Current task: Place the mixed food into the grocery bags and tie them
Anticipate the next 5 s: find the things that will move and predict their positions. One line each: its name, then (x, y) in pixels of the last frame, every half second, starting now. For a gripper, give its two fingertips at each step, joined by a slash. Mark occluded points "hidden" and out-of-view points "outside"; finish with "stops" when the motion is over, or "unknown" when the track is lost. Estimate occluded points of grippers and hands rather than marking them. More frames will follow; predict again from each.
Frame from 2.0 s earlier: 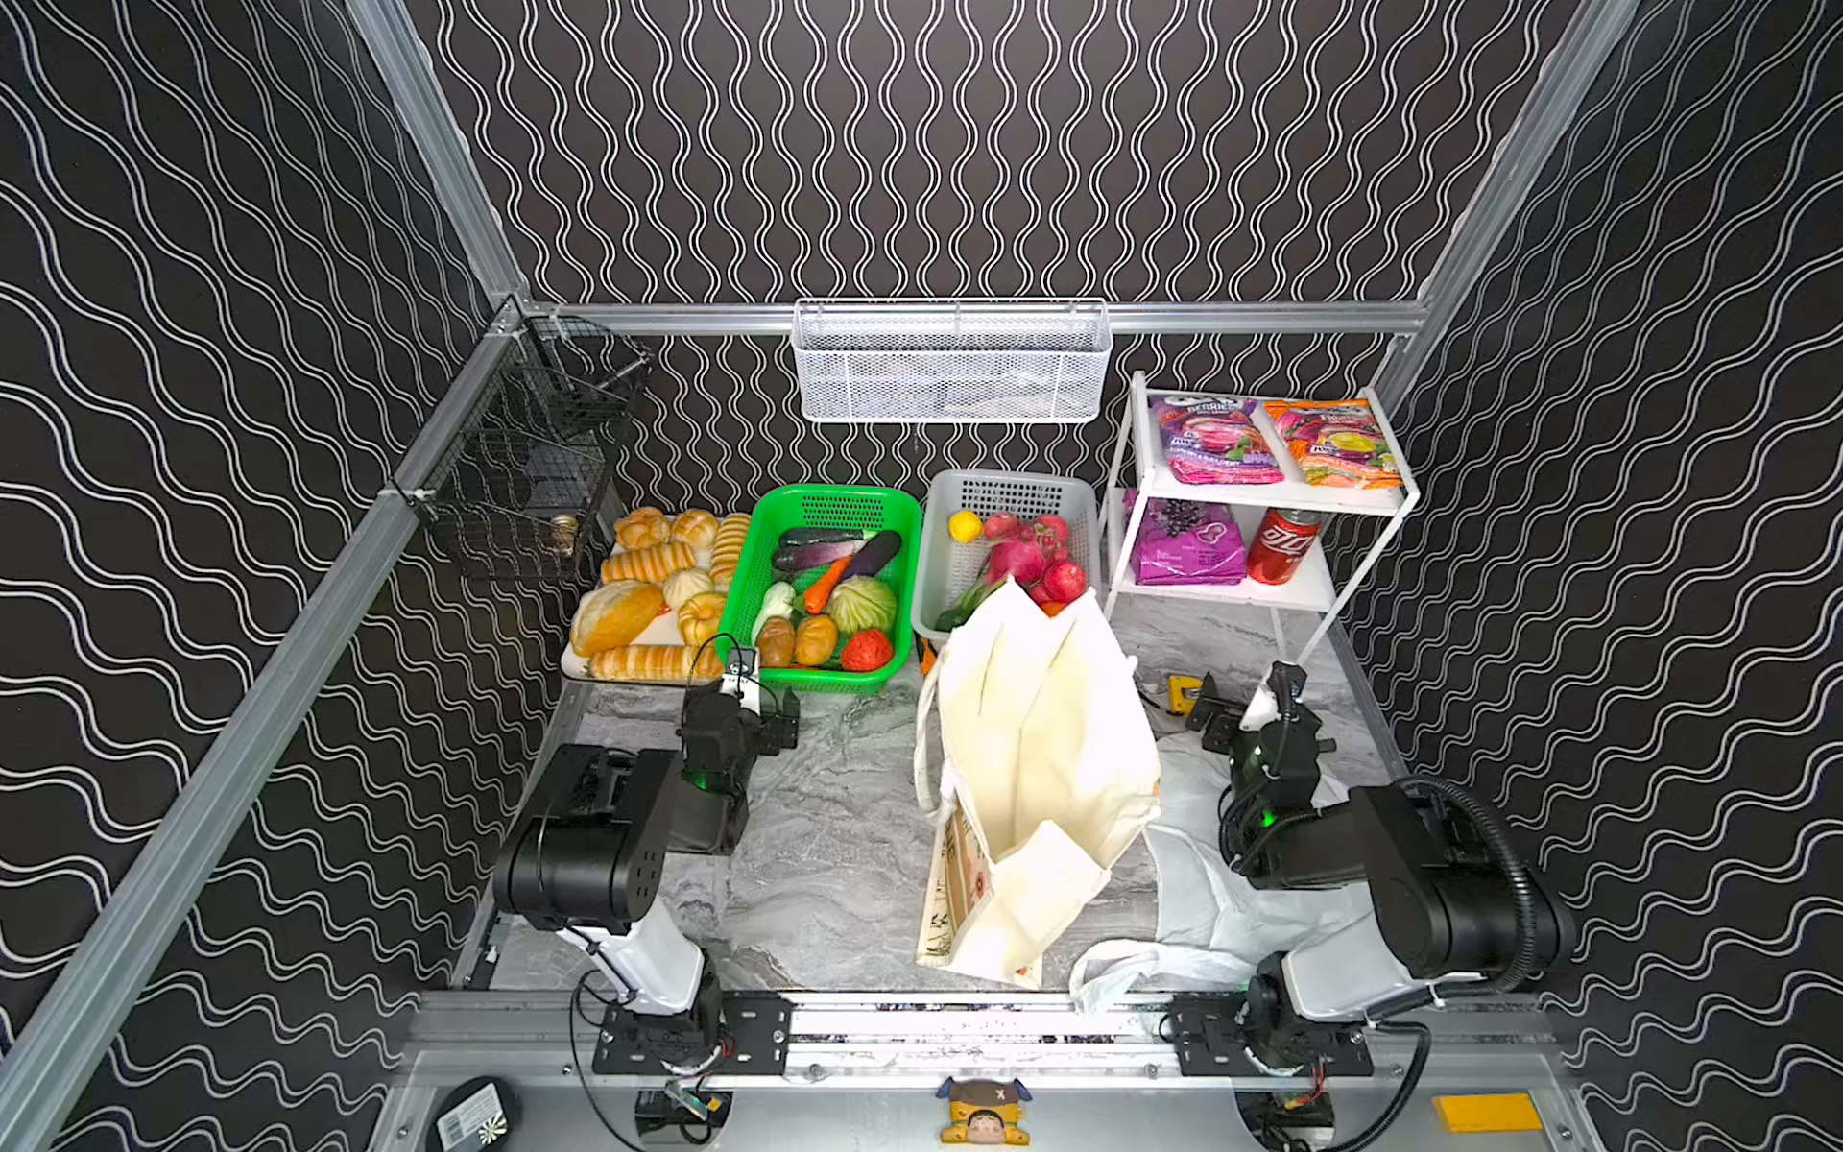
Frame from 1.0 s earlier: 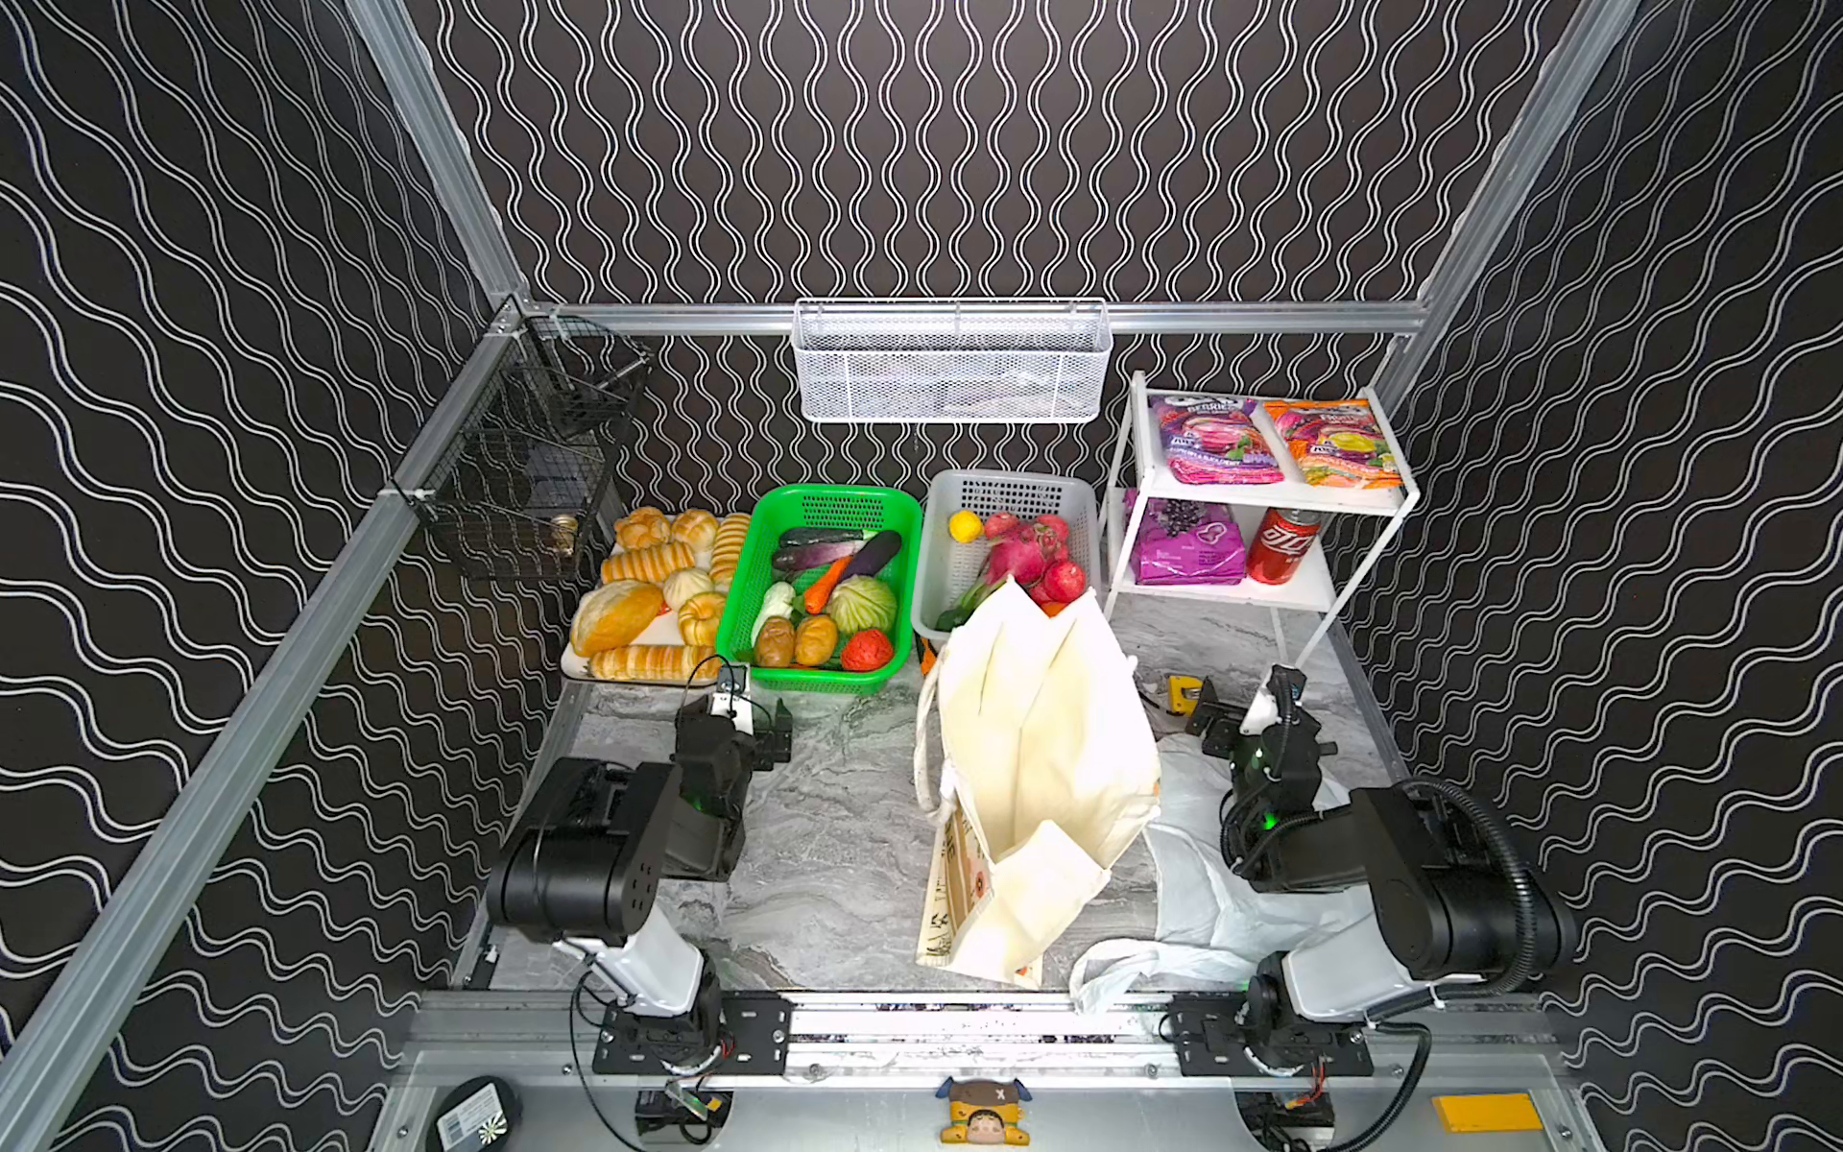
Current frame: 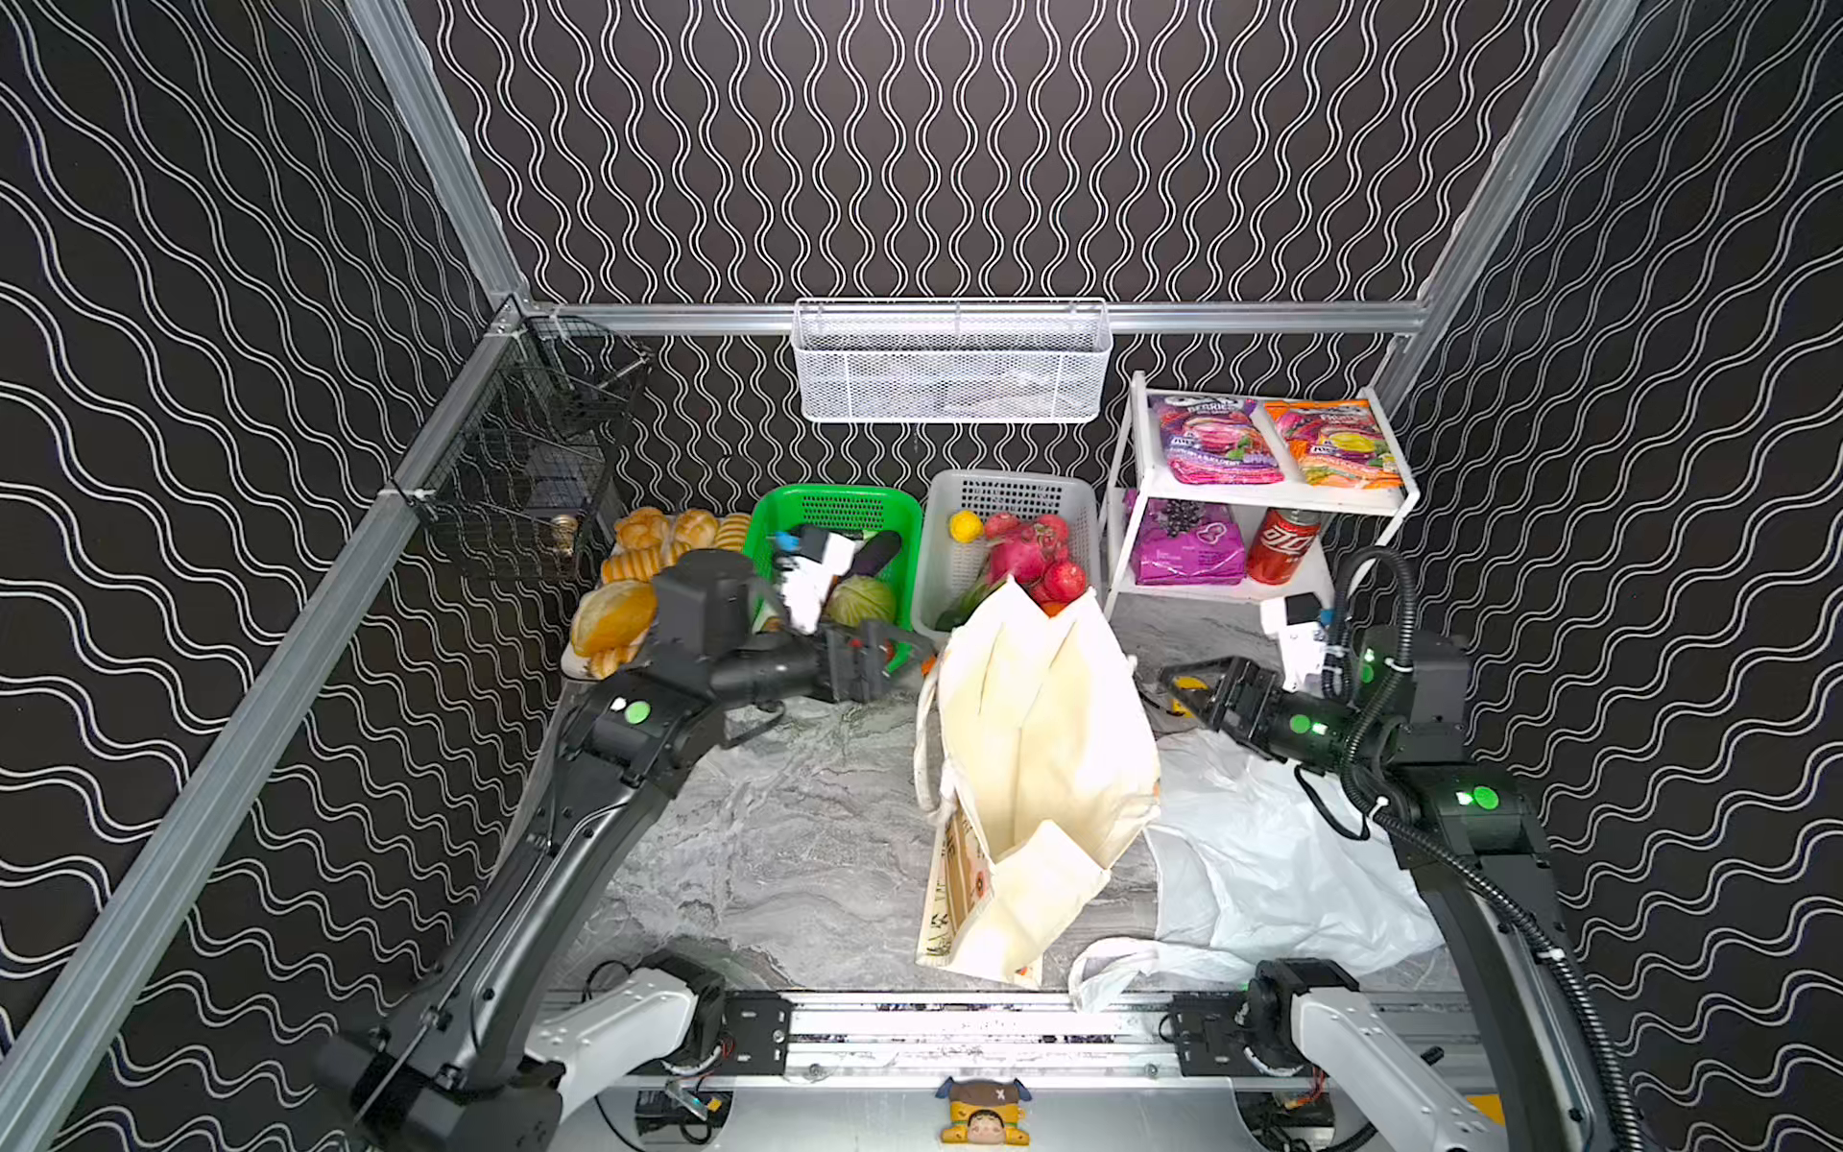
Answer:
cream canvas tote bag: (1034, 775) (1023, 770) (996, 760) (965, 752) stops
red soda can: (1281, 544) (1281, 544) (1281, 544) (1281, 544) (1281, 544) (1281, 544) (1281, 544) (1284, 544) (1287, 556) (1244, 613) (1128, 660)
robot's left gripper: (877, 639)/(927, 645) (936, 711)/(968, 719) (892, 701)/(894, 702) (834, 692)/(867, 695) (801, 659)/(861, 669) (792, 617)/(861, 635) (802, 598)/(871, 621) (813, 595)/(880, 618) (825, 593)/(891, 618) (920, 598)/(978, 637) (1061, 600)/(1117, 677)
robot's right gripper: (1162, 679)/(1194, 690) (1118, 738)/(1137, 744) (1072, 706)/(1072, 706) (1182, 613)/(1223, 623) (1289, 615)/(1331, 630) (1285, 566)/(1342, 571) (1264, 550)/(1326, 550) (1254, 536)/(1318, 532) (1262, 560)/(1311, 556) (1206, 634)/(1256, 609) (1095, 706)/(1121, 655)

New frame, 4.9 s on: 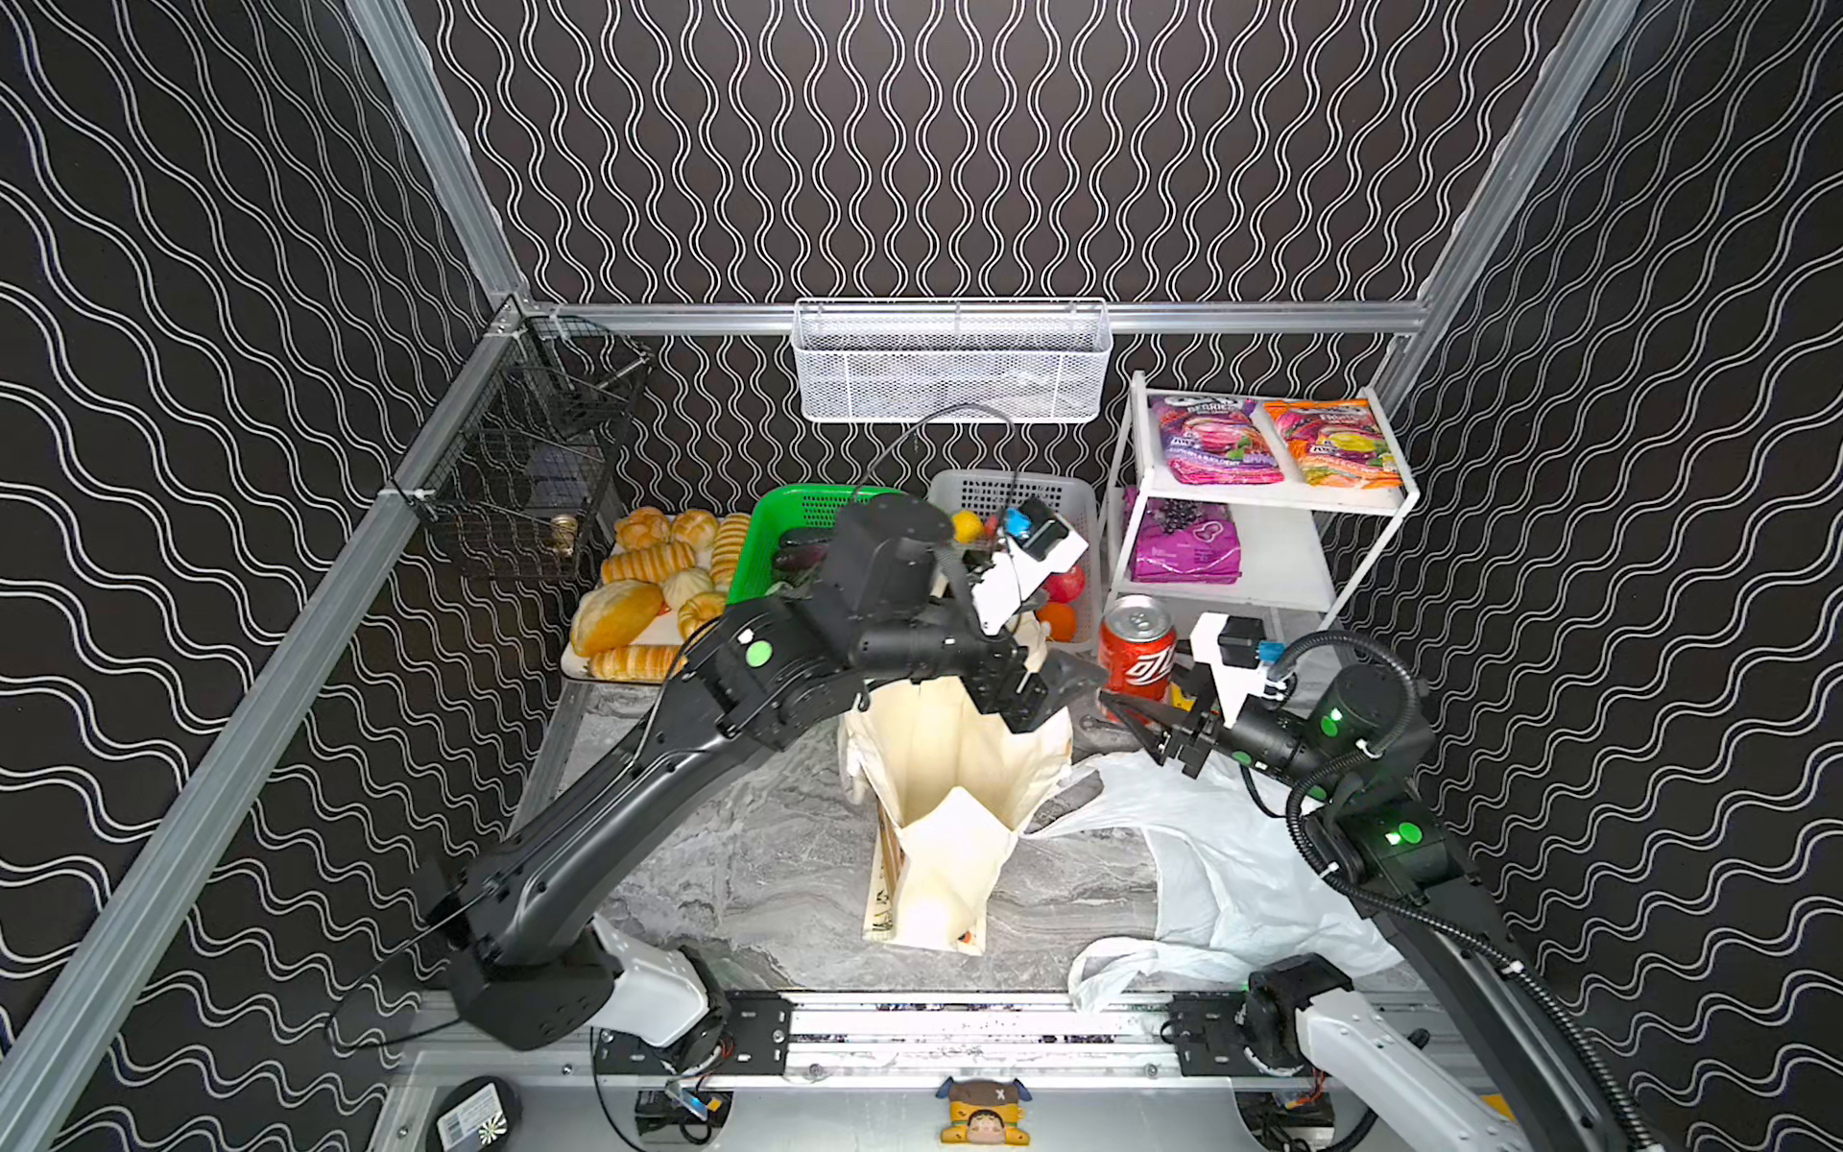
red soda can: (1137, 651) (1091, 694) (1064, 684) (1027, 676) (964, 678) (960, 707) (952, 713) stops
robot's left gripper: (1045, 599)/(1102, 673) (1081, 628)/(1122, 689) (1078, 657)/(1099, 691) (993, 612)/(1035, 654) (945, 634)/(988, 665) (945, 663)/(985, 691) (937, 673)/(977, 694) (936, 682)/(975, 701) (939, 682)/(979, 702) (940, 666)/(996, 693) (945, 641)/(1009, 673)
robot's right gripper: (1107, 697)/(1137, 649) (1061, 739)/(1078, 680) (1061, 736)/(1080, 677) (1060, 711)/(1098, 662) (1011, 657)/(1023, 658) (1009, 660)/(1010, 660) (1018, 661)/(1019, 661) (1017, 660)/(1018, 660) (1010, 661)/(1024, 663) (1010, 656)/(1043, 661) (1066, 621)/(1111, 632)

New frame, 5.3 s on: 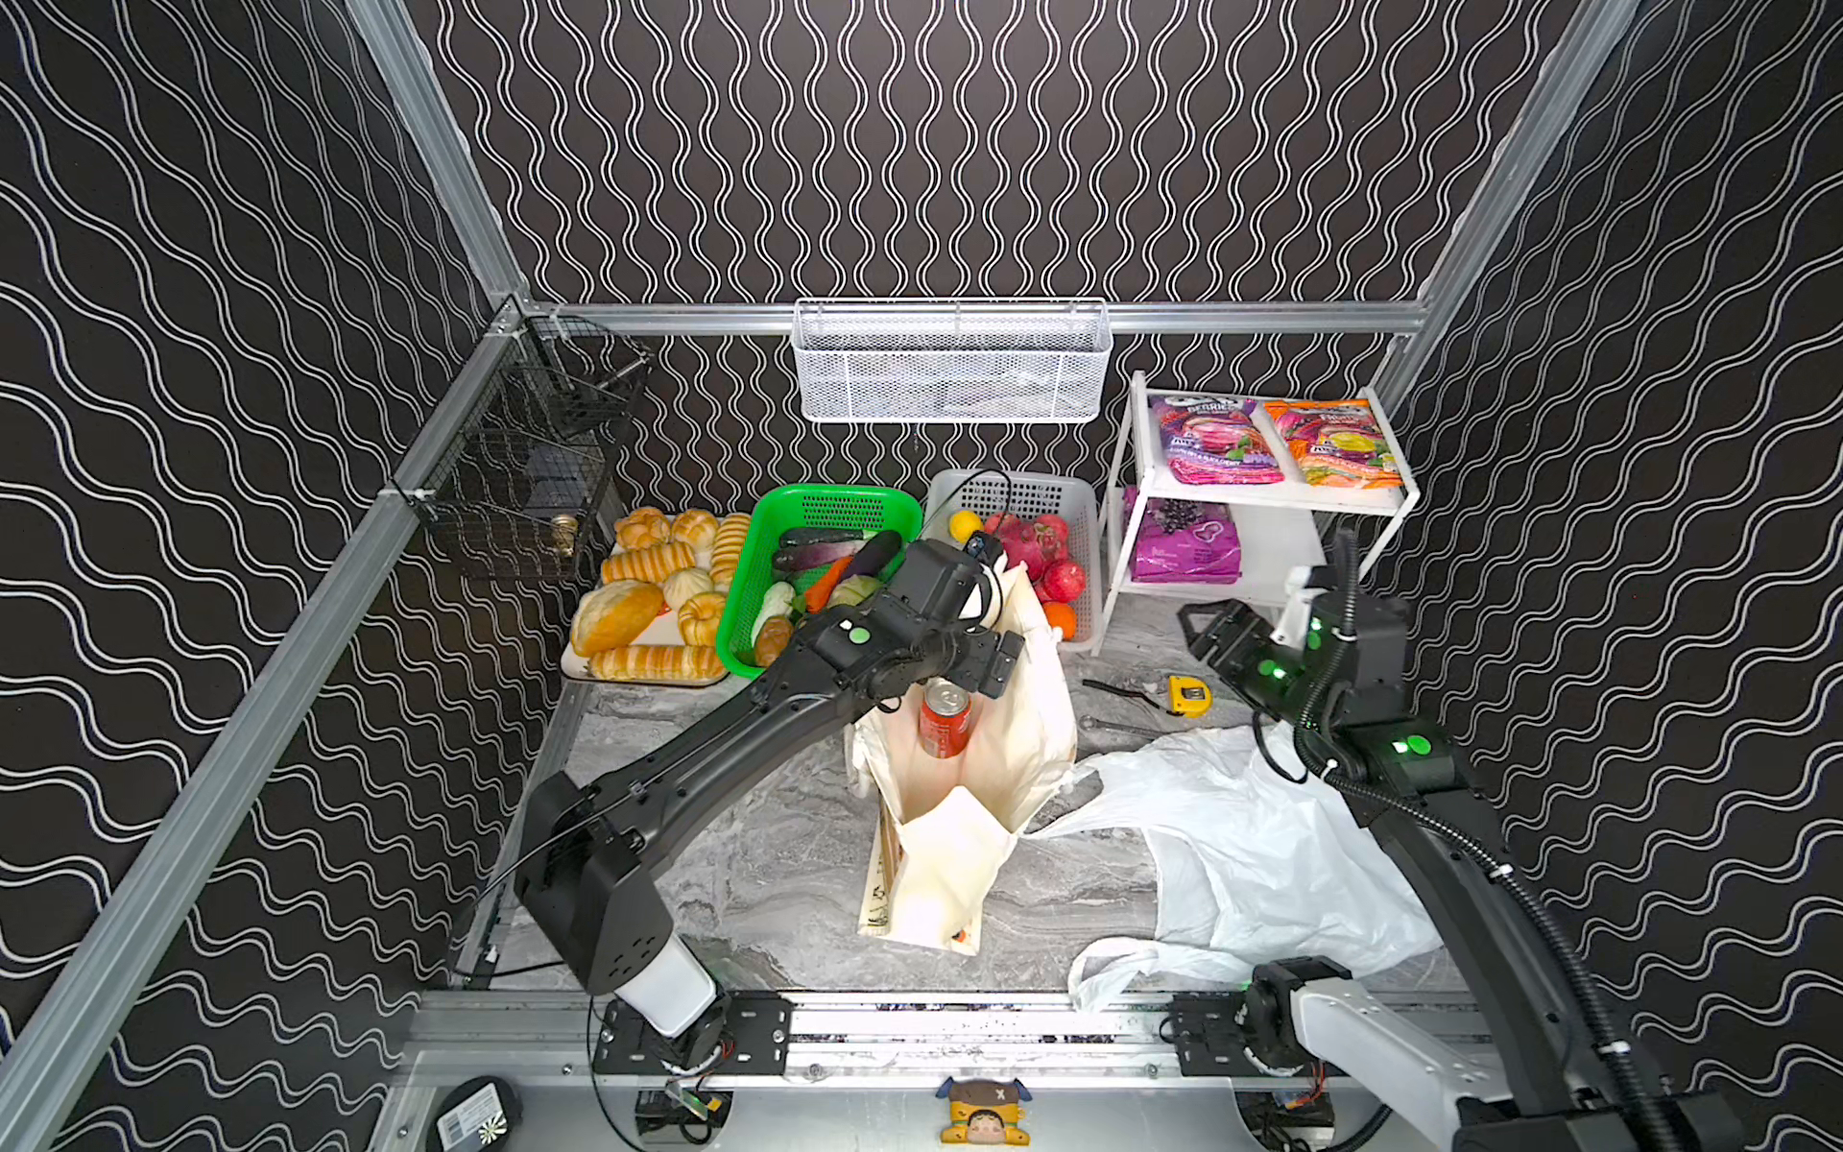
purple grape candy bag: (1184, 541) (1184, 541) (1186, 543) (1191, 548) (1189, 550) (1199, 564) (1199, 574) (1202, 590) (1190, 609) (1160, 614) (1144, 614)
robot's left gripper: (947, 619)/(1015, 652) (919, 586)/(996, 624) (885, 585)/(965, 627) (886, 590)/(965, 631) (892, 592)/(970, 634) (893, 596)/(970, 638) (900, 595)/(976, 637) (916, 598)/(990, 638) (983, 617)/(1048, 640) (1096, 637)/(1152, 654) (1110, 631)/(1155, 644)
robot's right gripper: (1184, 609)/(1221, 638) (1217, 568)/(1230, 605) (1221, 541)/(1218, 561) (1235, 584)/(1235, 586) (1226, 552)/(1225, 595) (1226, 584)/(1226, 591) (1223, 578)/(1219, 617) (1232, 594)/(1231, 597) (1221, 634)/(1221, 636) (1199, 642)/(1197, 643) (1181, 650)/(1179, 651)

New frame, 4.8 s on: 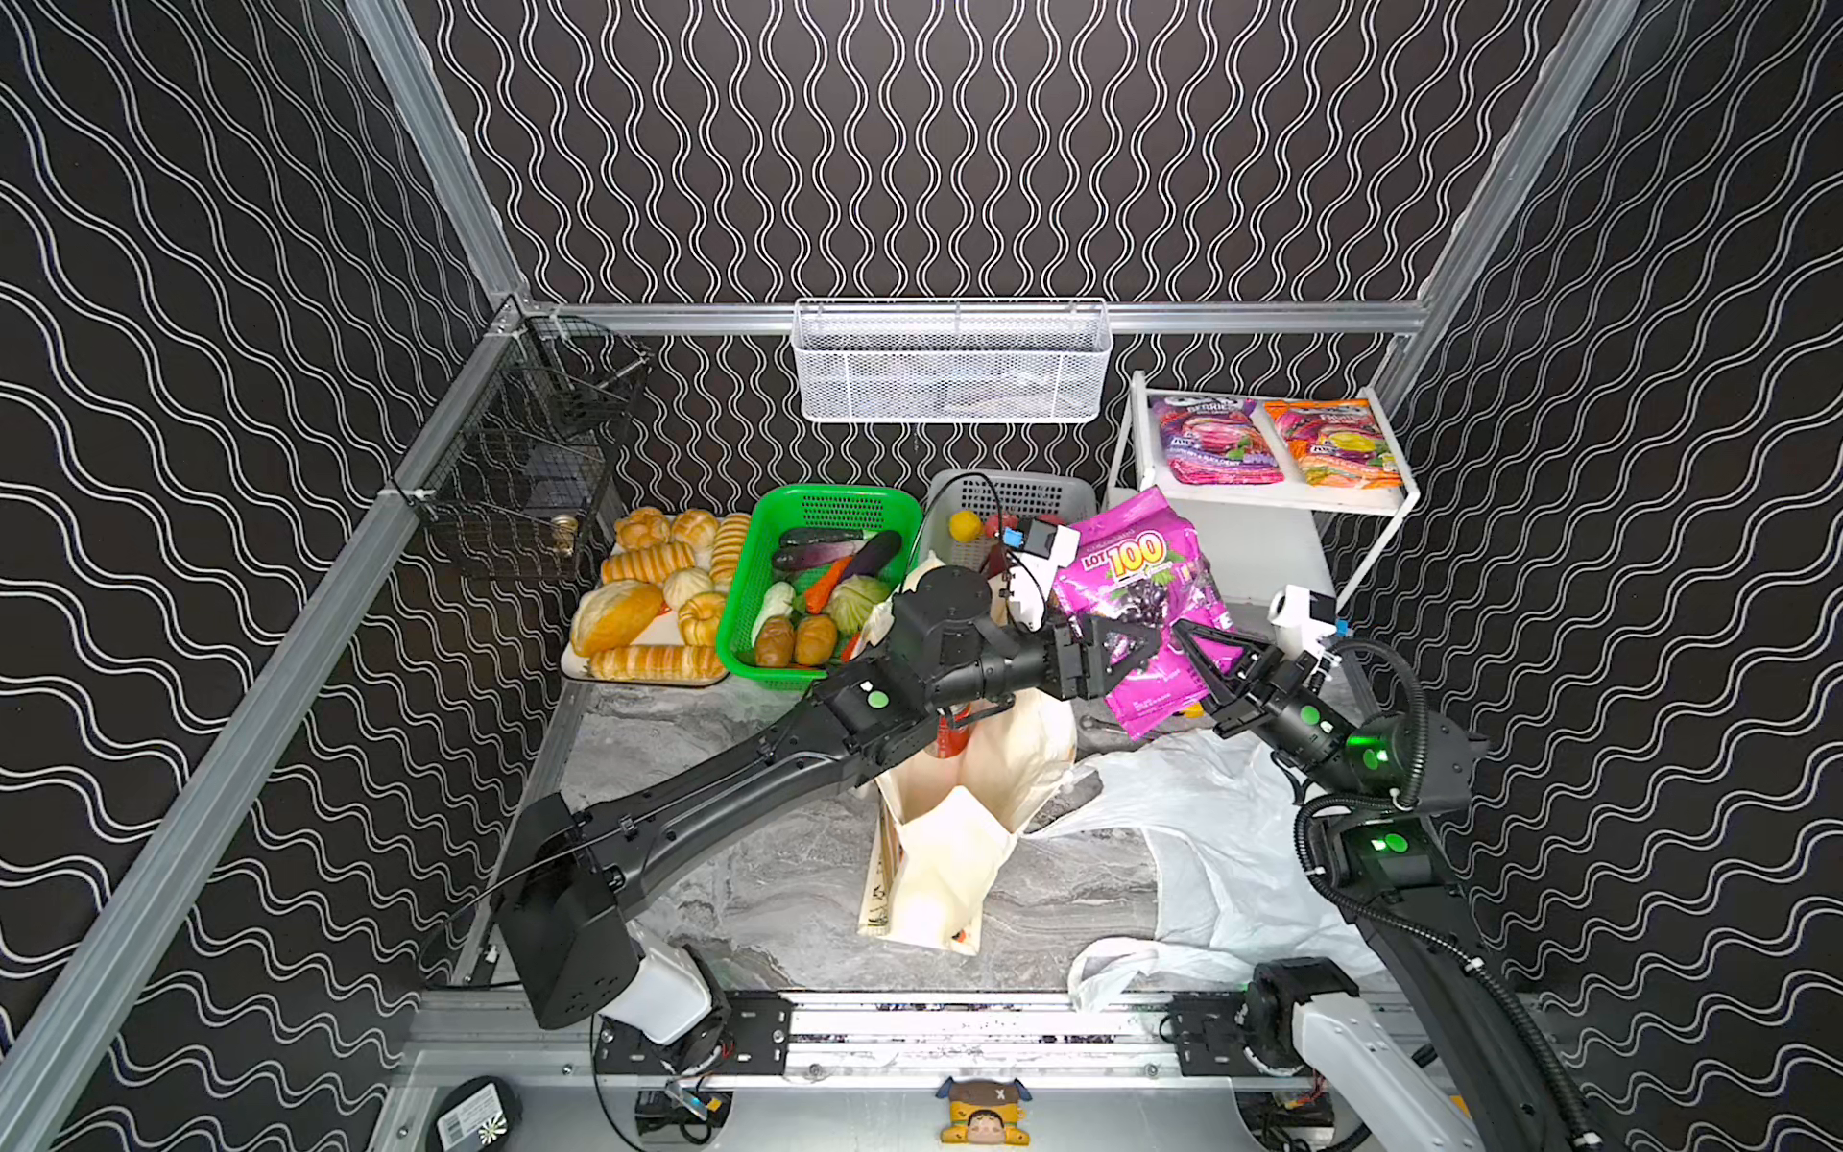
purple grape candy bag: (1146, 611) (1141, 618) (1116, 609) (999, 609) (940, 669) (936, 724) (934, 773) stops
robot's left gripper: (1118, 627)/(1160, 639) (1109, 634)/(1149, 645) (1101, 623)/(1115, 628) (958, 611)/(978, 619) (936, 671)/(954, 683) (943, 743)/(960, 754) (928, 783)/(952, 798) (930, 758)/(965, 780) (915, 679)/(964, 708) (853, 609)/(919, 633) (828, 591)/(897, 607)
robot's right gripper: (1180, 640)/(1177, 641) (1181, 652)/(1179, 653) (1178, 652)/(1163, 658) (1151, 649)/(1156, 659) (1035, 693)/(1063, 704) (1031, 707)/(1032, 707) (1026, 701)/(1027, 701) (1032, 698)/(1037, 699) (1097, 644)/(1134, 655) (1286, 480)/(1330, 507) (1273, 403)/(1313, 428)

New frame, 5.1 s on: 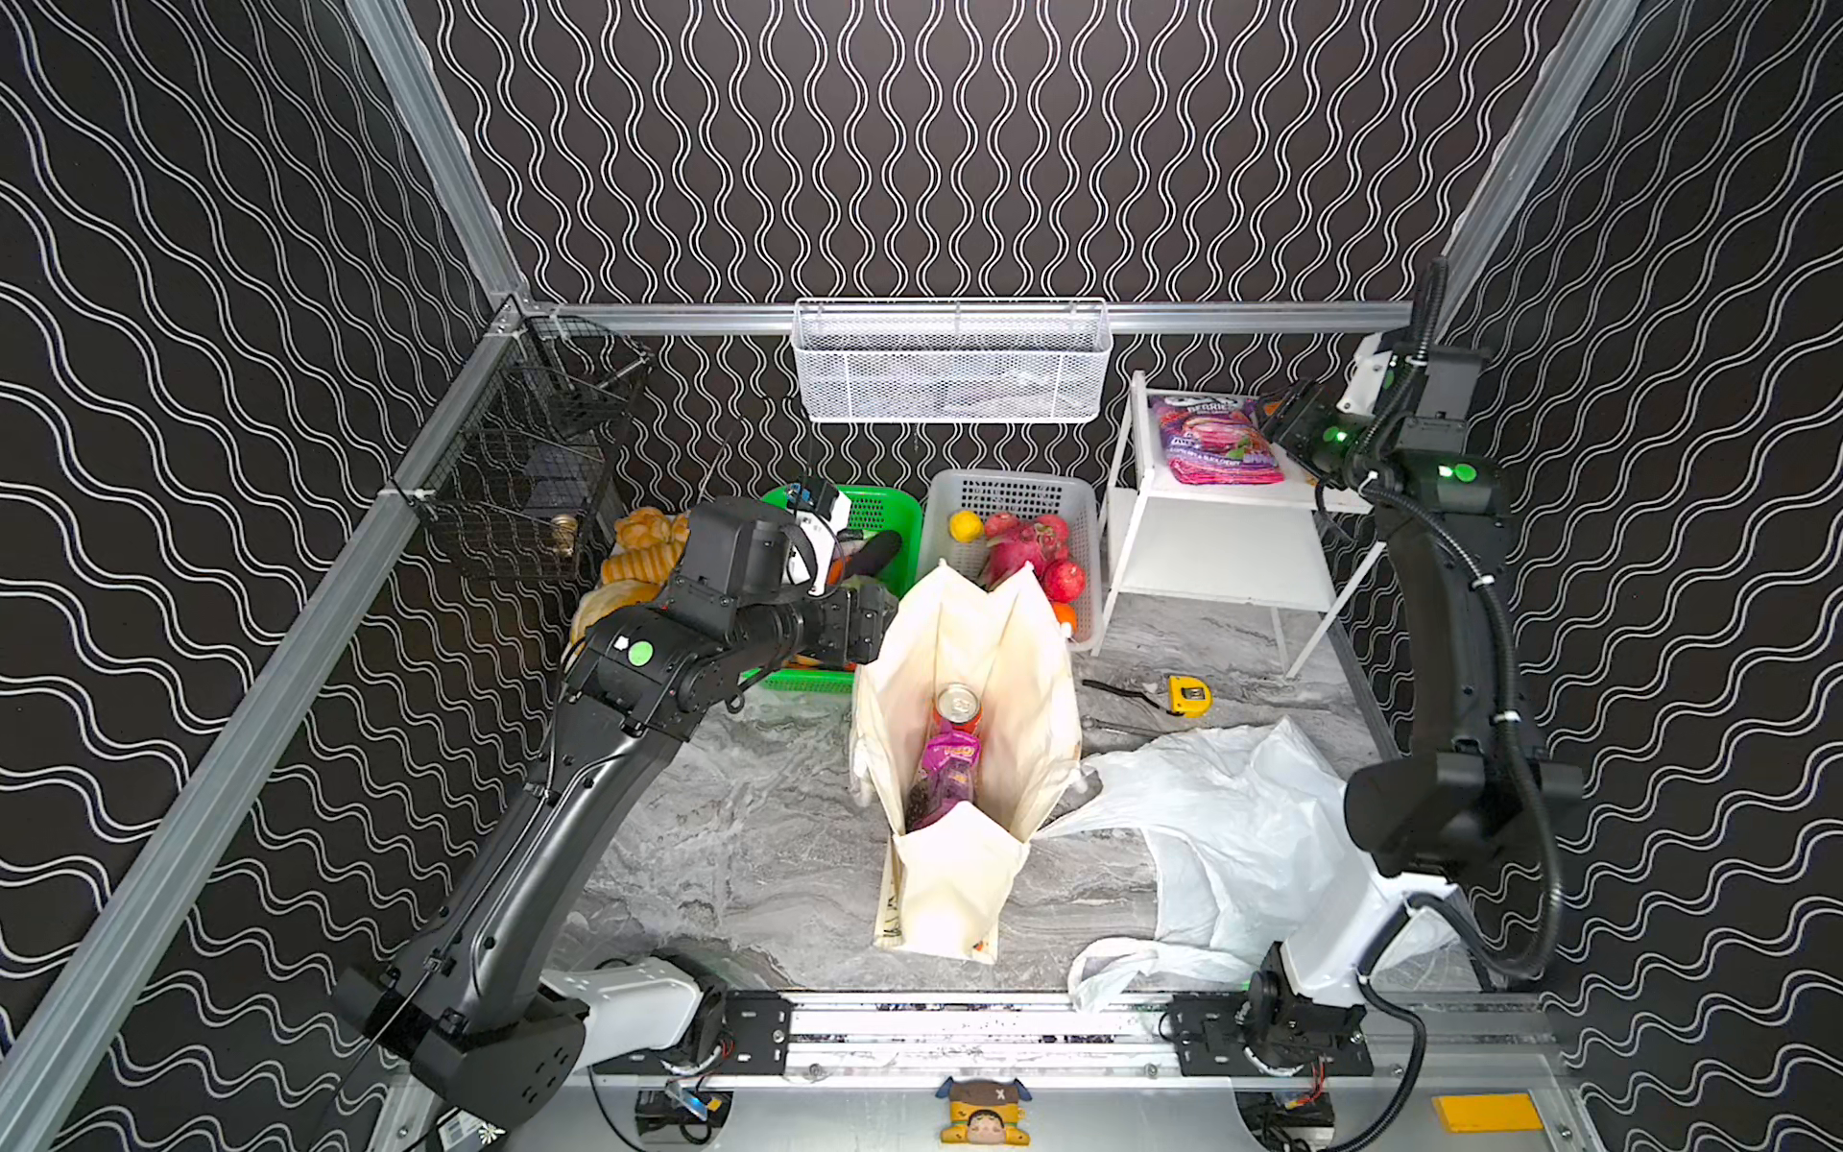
pink berry candy bag: (1215, 441) (1215, 440) (1218, 439) (1222, 460) (1173, 529) (1091, 599) (1059, 613) (1006, 653) (957, 725) (975, 776) (999, 795)
robot's left gripper: (827, 590)/(895, 606) (839, 591)/(909, 608) (858, 587)/(925, 603) (887, 581)/(950, 592) (973, 568)/(1013, 556) (1051, 590)/(1088, 582) (1055, 594)/(1060, 593) (975, 622)/(986, 624) (952, 711)/(961, 716) (944, 750)/(977, 769) (863, 663)/(929, 694)
robot's right gripper: (1266, 398)/(1304, 422) (1231, 416)/(1268, 438) (1240, 428)/(1248, 431) (1266, 438)/(1270, 439) (1192, 532)/(1195, 532) (1120, 592)/(1122, 591) (1109, 607)/(1119, 604) (1099, 656)/(1120, 655) (1071, 680)/(1096, 684) (1055, 688)/(1083, 694) (1059, 692)/(1088, 699)

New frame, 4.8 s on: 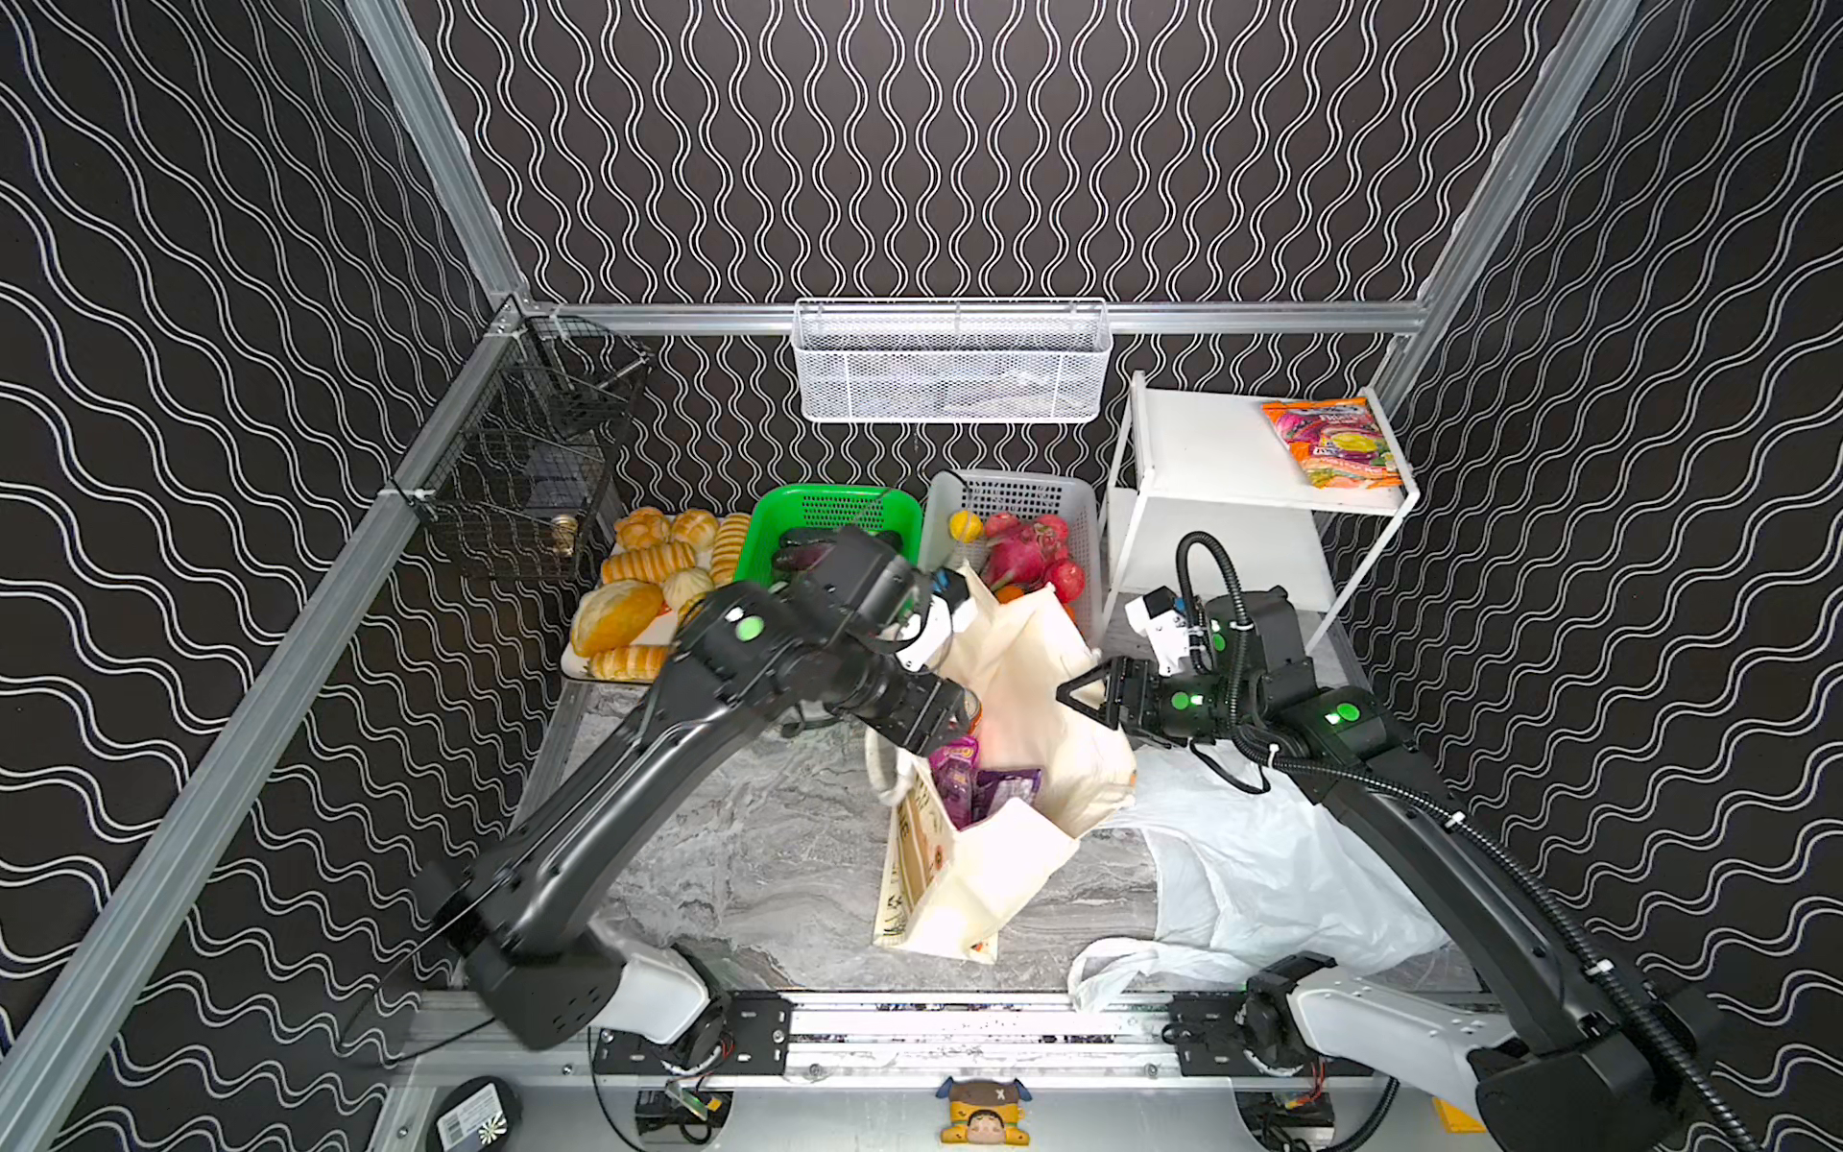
cream canvas tote bag: (994, 760) (994, 757) (974, 758) (920, 773) (873, 775) (847, 763) (786, 755) (697, 752) (655, 746) (624, 748) (619, 769)
red soda can: (956, 720) (956, 720) (956, 729) (938, 767) (908, 766) (881, 752) (806, 734) (737, 734) (689, 725) (656, 726) (642, 740)
purple grape candy bag: (947, 778) (947, 778) (941, 786) (909, 810) (880, 808) (858, 789) (798, 775) (726, 780) (677, 771) (645, 771) (634, 789)
pink berry candy bag: (999, 795) (999, 795) (989, 804) (955, 830) (921, 829) (893, 815) (829, 795) (734, 806) (686, 799) (650, 802) (636, 821)
robot's left gripper: (921, 699)/(965, 728) (858, 673)/(918, 687) (895, 701)/(898, 701) (826, 713)/(828, 713) (786, 710)/(789, 710) (751, 691)/(753, 691) (674, 679)/(677, 678) (569, 685)/(571, 684) (501, 676)/(504, 675) (485, 686)/(487, 684) (457, 707)/(491, 689)
robot's right gripper: (1058, 691)/(1088, 699) (1062, 700)/(1087, 706) (1062, 708)/(1063, 708) (996, 725)/(996, 725) (944, 712)/(944, 712) (915, 702)/(915, 702) (853, 683)/(853, 683) (755, 684)/(755, 684) (687, 670)/(687, 670) (663, 693)/(663, 693) (663, 687)/(676, 689)

